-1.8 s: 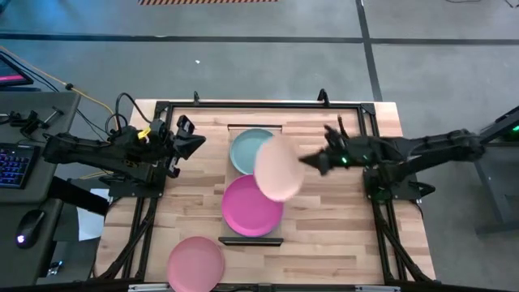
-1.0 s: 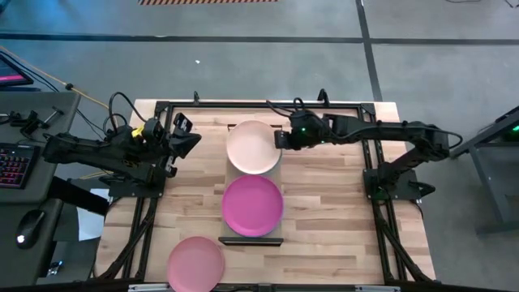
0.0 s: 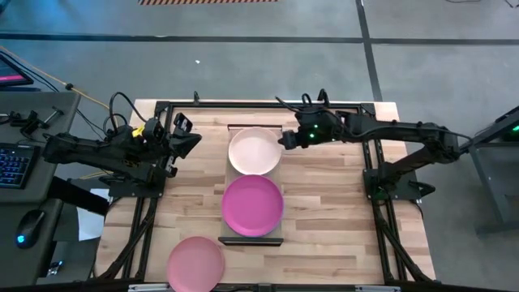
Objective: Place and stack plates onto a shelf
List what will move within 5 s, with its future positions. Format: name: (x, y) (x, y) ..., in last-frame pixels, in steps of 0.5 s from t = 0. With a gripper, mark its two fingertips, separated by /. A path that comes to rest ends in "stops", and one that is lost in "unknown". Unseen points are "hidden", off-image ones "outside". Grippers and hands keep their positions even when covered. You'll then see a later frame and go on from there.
large pink plate: (196, 265) (196, 265) (196, 265) (196, 265) (196, 265) (196, 265) (196, 265) (196, 265) (196, 265) (195, 264) (181, 255)
robot's left gripper: (201, 136)/(201, 136) (207, 140)/(207, 140) (207, 138)/(207, 138) (207, 136)/(207, 136) (207, 136)/(207, 136) (207, 134)/(206, 134) (211, 182)/(205, 190) (187, 229)/(185, 239) (186, 234)/(187, 242) (186, 234)/(187, 242) (182, 223)/(182, 223)
robot's right gripper: (278, 142)/(284, 142) (291, 160)/(295, 157) (283, 148)/(283, 148) (279, 149)/(279, 149) (287, 142)/(287, 142) (293, 145)/(293, 145) (293, 146)/(293, 146) (293, 147)/(293, 147) stops

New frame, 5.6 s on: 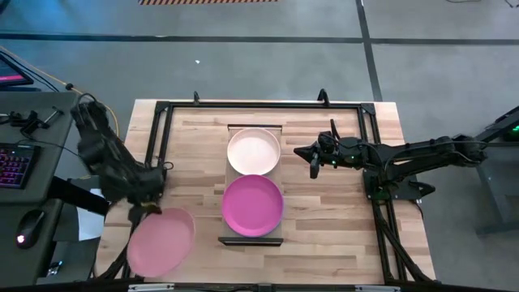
large pink plate: (161, 243) (229, 200) (252, 202) stops
robot's left gripper: (162, 213)/(162, 213) (207, 170)/(207, 170) (233, 188)/(233, 188) (231, 191)/(231, 191) (229, 186)/(229, 186) (228, 186)/(228, 186) (229, 186)/(231, 187) (218, 161)/(224, 166) (228, 154)/(227, 161) (220, 149)/(220, 150) (221, 150)/(221, 150)

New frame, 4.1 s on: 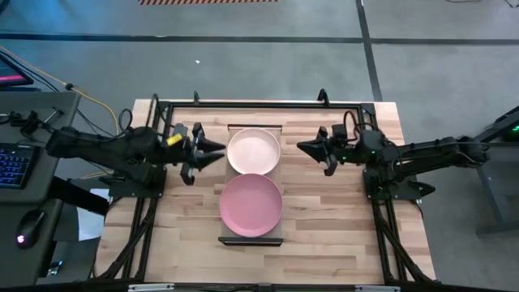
robot's left gripper: (227, 149)/(226, 156) (221, 151)/(221, 151) (221, 150)/(221, 150) (209, 144)/(209, 144) (206, 149)/(206, 149) (208, 152)/(208, 152) (208, 152)/(208, 152) (202, 151)/(202, 151) (204, 158)/(204, 158) stops
robot's right gripper: (297, 146)/(297, 146) (297, 148)/(297, 148) (298, 148)/(298, 148) (298, 150)/(298, 150) (299, 148)/(299, 148) (305, 150)/(305, 150) (313, 159)/(313, 159) (331, 156)/(331, 156) (332, 156)/(332, 156) (325, 167)/(325, 167) (328, 169)/(328, 169)

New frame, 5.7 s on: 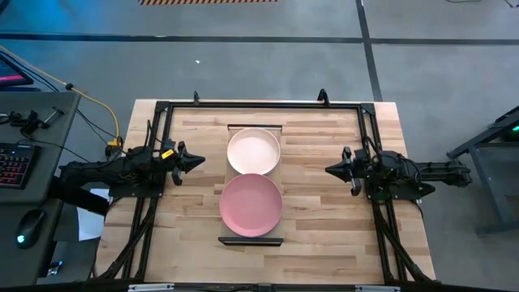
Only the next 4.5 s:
robot's left gripper: (205, 160)/(205, 160) (205, 159)/(205, 160) (205, 159)/(205, 159) (205, 161)/(205, 161) (205, 170)/(205, 170) stops

